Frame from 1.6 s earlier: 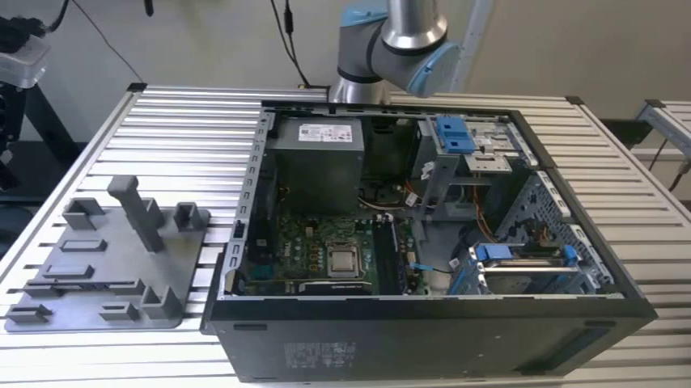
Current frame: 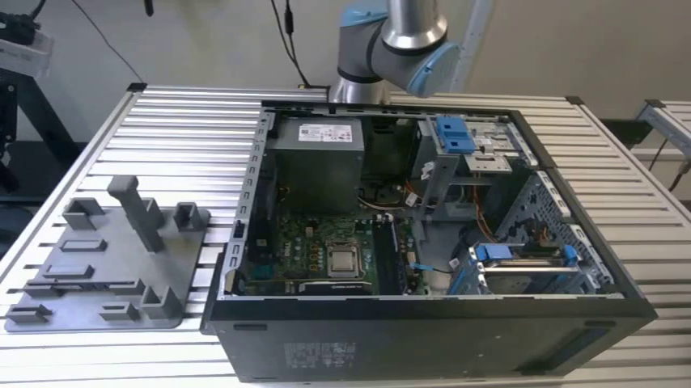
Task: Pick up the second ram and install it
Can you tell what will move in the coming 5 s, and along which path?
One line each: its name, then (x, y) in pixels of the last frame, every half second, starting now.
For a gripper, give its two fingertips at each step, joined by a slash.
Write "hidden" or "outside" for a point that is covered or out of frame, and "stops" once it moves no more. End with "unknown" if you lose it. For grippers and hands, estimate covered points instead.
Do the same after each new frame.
gripper: (7, 192)/(6, 192) (7, 193)/(7, 193) (7, 193)/(7, 194) (7, 193)/(7, 194) (8, 193)/(7, 194) (15, 185)/outside (18, 182)/outside (25, 186)/(5, 209) stops

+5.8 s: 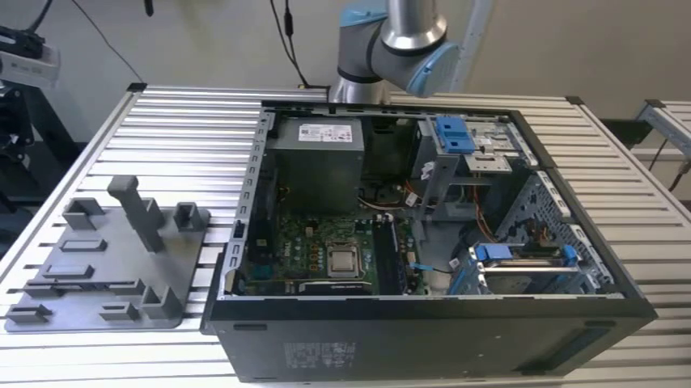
gripper: (28, 191)/(8, 214) (28, 193)/(9, 216) (29, 194)/(9, 217) (29, 195)/(9, 218) (29, 196)/(10, 219) (30, 197)/(11, 220) (32, 200)/(13, 223) (34, 203)/(15, 225) (37, 206)/(18, 228) (40, 209)/(21, 231) (42, 212)/(24, 234)

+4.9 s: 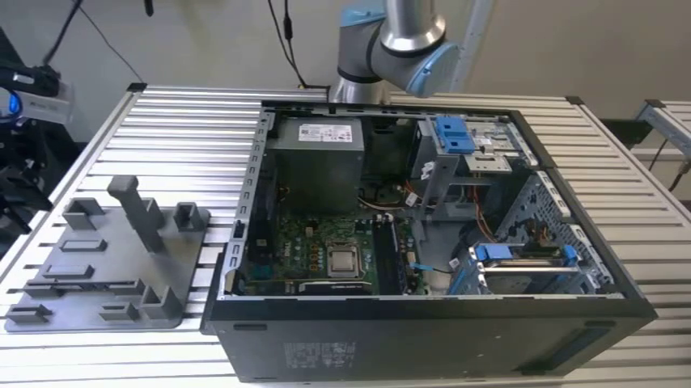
gripper: (42, 211)/(23, 234) (44, 213)/(26, 236) (46, 216)/(28, 238) (48, 218)/(30, 241) (50, 221)/(33, 243) (53, 223)/(35, 246) (55, 226)/(38, 249) (56, 231)/(40, 253) (58, 237)/(41, 260) (59, 244)/(43, 267) (62, 249)/(46, 272)

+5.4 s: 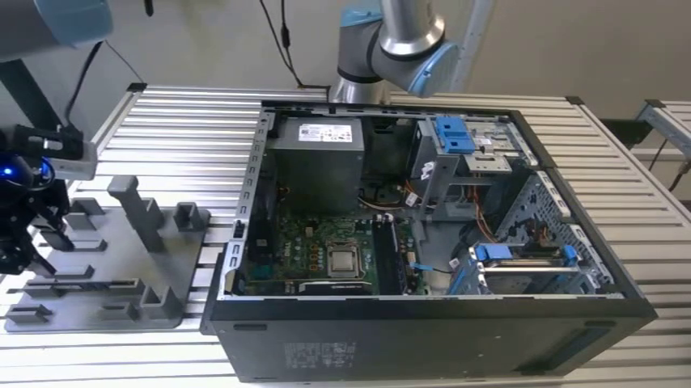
gripper: (65, 251)/(49, 274) (67, 253)/(52, 276) (67, 253)/(52, 276) (69, 254)/(54, 277) (70, 255)/(55, 278) (71, 257)/(57, 280) (72, 259)/(58, 281) (74, 260)/(60, 282) (75, 261)/(61, 284) (77, 263)/(63, 285) (78, 265)/(65, 288)

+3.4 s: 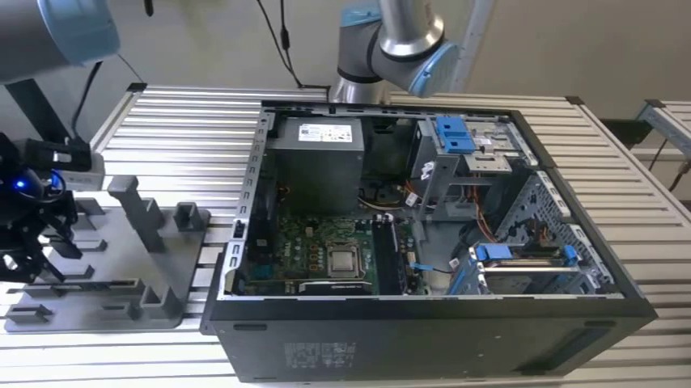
gripper: (73, 259)/(59, 282) (74, 261)/(60, 283) (76, 262)/(62, 285) (78, 265)/(65, 287) (80, 267)/(67, 289) (82, 270)/(70, 292) (83, 273)/(71, 295) (85, 275)/(74, 297) stops

